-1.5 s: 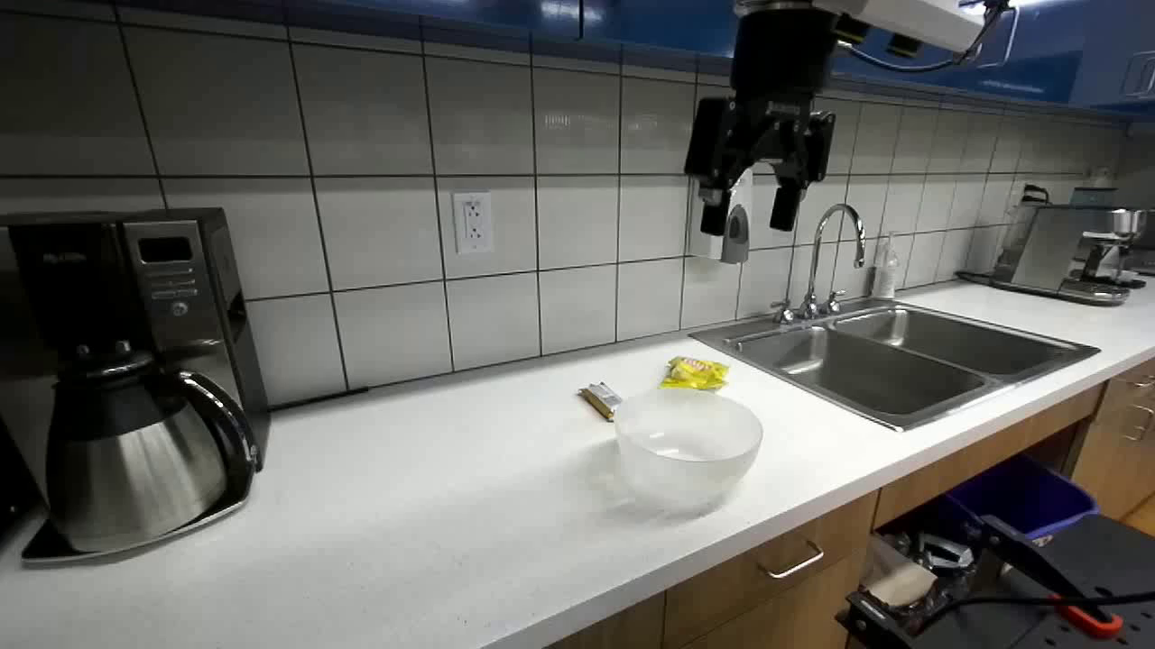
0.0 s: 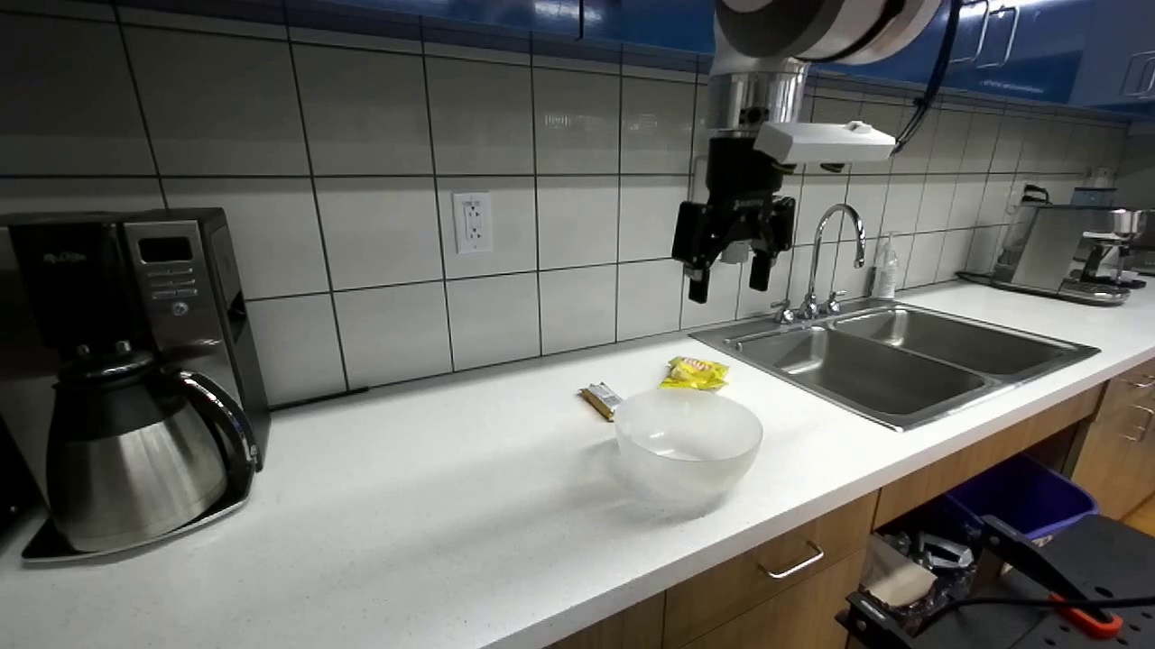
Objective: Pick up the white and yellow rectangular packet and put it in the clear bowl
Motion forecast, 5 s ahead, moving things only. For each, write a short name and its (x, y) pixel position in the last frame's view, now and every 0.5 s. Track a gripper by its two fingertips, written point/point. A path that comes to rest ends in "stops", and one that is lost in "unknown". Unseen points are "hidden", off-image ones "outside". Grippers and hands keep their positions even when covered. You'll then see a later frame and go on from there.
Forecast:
white and yellow rectangular packet: (603, 400) (603, 400) (603, 400) (603, 400) (603, 400) (603, 400) (603, 400) (603, 400) (604, 400) (609, 397) (611, 369)
gripper: (753, 288)/(700, 301) (722, 304)/(673, 315) (698, 320)/(653, 330) (681, 340)/(639, 351) (662, 357)/(622, 368) (654, 373)/(615, 384) (644, 383)/(603, 392) (635, 389)/(593, 397) (629, 393)/(594, 399) (620, 395)/(601, 398) (617, 364)/(598, 366)

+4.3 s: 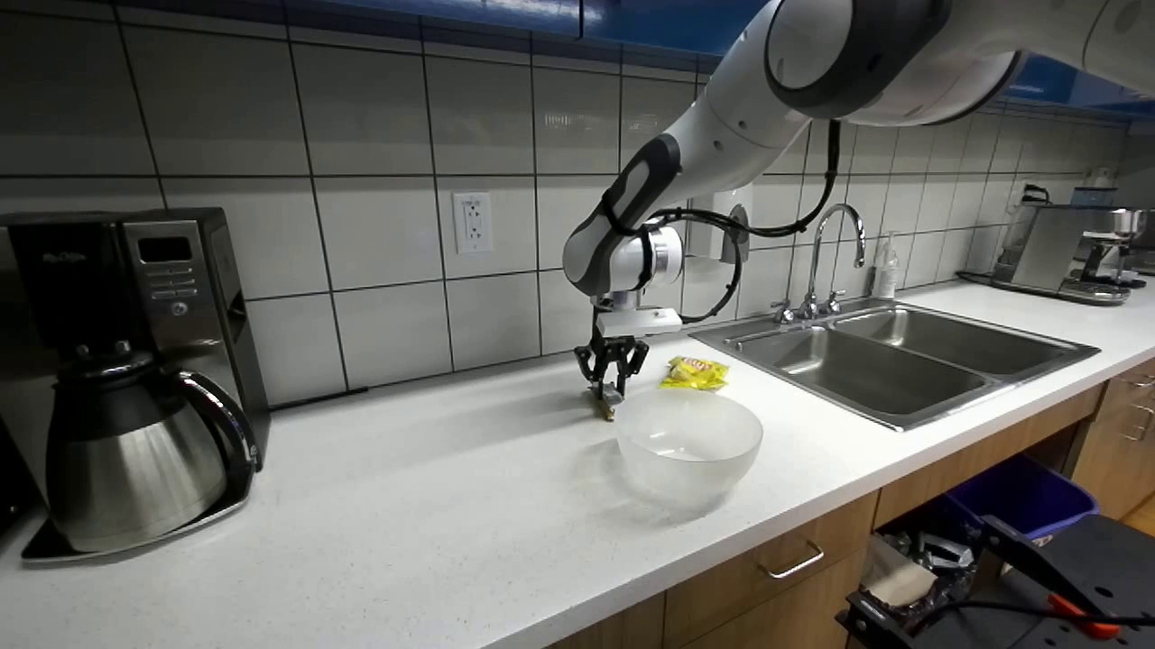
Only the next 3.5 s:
white and yellow rectangular packet: (608, 400) (610, 388) (614, 332) (646, 359) (679, 386) (708, 413) (688, 443) (677, 460)
gripper: (620, 395)/(600, 398) (618, 383)/(599, 385) (623, 325)/(603, 327) (647, 321)/(624, 322) (692, 367)/(668, 370) (720, 403)/(695, 406) (728, 424)/(703, 428) (733, 404)/(680, 412)

